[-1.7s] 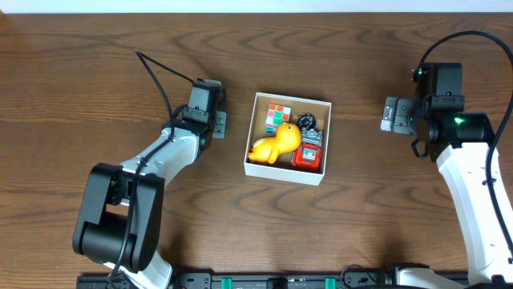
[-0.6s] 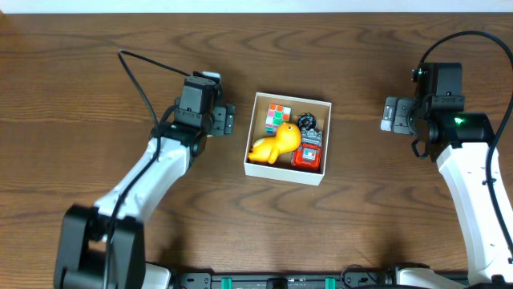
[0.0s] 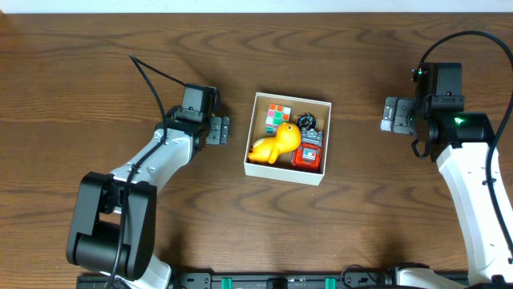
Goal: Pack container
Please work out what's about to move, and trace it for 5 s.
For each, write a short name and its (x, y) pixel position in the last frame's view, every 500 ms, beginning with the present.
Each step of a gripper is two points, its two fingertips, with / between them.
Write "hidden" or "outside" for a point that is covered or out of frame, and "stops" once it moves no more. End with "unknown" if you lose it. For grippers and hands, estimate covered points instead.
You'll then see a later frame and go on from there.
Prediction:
yellow ball with grey markings: hidden hidden hidden (215, 96) (269, 100) (305, 113) (305, 114) (305, 116) stops
robot's left gripper: (189, 121)/(220, 126) (191, 115)/(220, 120) (203, 120)/(211, 121) (214, 96)/(219, 97) (291, 108)/(295, 112) (304, 108)/(309, 112) (296, 98)/(318, 122) (267, 87)/(294, 106) (156, 81)/(198, 82) (154, 85)/(196, 86) (154, 85)/(196, 86)

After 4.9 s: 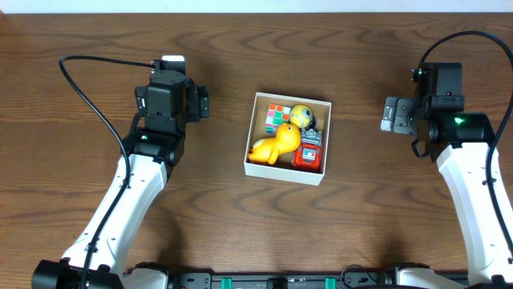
robot's left gripper: (154, 85)/(196, 86) (154, 85)/(196, 86) (154, 85)/(196, 86) (154, 85)/(196, 86) (154, 85)/(196, 86) (154, 85)/(196, 86) (154, 85)/(196, 86) (117, 117)/(170, 115) (74, 195)/(134, 188) (99, 167)/(149, 160) (127, 163)/(170, 158)
robot's right gripper: (394, 110)/(439, 116) (423, 117)/(482, 124) (452, 197)/outside (391, 152)/(437, 155) (375, 161)/(416, 161) stops

